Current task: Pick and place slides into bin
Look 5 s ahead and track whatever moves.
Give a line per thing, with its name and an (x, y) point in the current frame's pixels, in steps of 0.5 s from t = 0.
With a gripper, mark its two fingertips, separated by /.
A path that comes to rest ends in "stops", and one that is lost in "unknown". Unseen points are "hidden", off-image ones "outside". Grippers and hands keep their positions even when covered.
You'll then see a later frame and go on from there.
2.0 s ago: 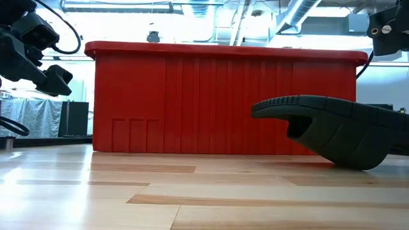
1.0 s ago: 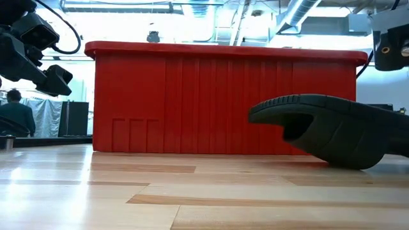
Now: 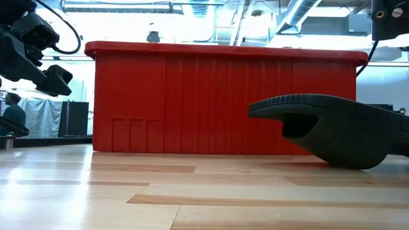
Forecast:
black slide sandal: (346, 128) (346, 128) (346, 128) (346, 128) (346, 128) (338, 123) (333, 128) hidden hidden hidden hidden
robot's right gripper: outside outside outside outside outside outside/(392, 125) (354, 152)/(353, 129) (390, 138)/(390, 134) (378, 42)/(382, 43) outside outside

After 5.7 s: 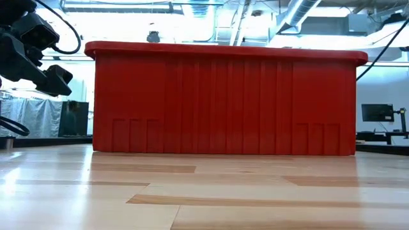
black slide sandal: hidden hidden (250, 26) (257, 53) (260, 65) hidden hidden hidden hidden hidden hidden
robot's right gripper: outside (255, 1)/(256, 3) (254, 43)/(254, 43) (263, 75)/(261, 74) (260, 65)/(258, 64) (254, 79)/(251, 79) (257, 92)/(254, 92) (253, 104)/(250, 104) (257, 109)/(254, 109) (258, 114)/(254, 114) (249, 114)/(244, 114)

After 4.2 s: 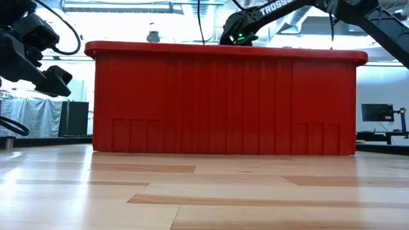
robot's right gripper: (261, 112)/(258, 113) (257, 114)/(254, 114) (251, 115)/(246, 114) (256, 121)/(251, 121) (251, 122)/(246, 122) (248, 123)/(243, 122) (250, 121)/(238, 118) (247, 118)/(235, 115) (242, 116)/(229, 111) (226, 105)/(218, 98) (215, 92)/(214, 92)

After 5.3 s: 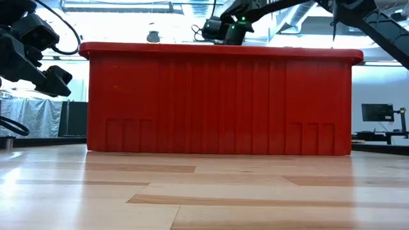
robot's right gripper: (214, 91)/(214, 91) (212, 114)/(212, 114) (212, 115)/(212, 115) (234, 118)/(234, 118) (237, 113)/(237, 113) (214, 107)/(214, 107) (211, 115)/(211, 115) (224, 122)/(224, 122) (228, 110)/(228, 110) (201, 34)/(201, 34) outside

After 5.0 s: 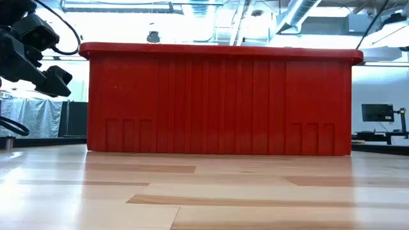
robot's right gripper: outside outside outside outside outside outside outside (402, 9)/(402, 9) stops

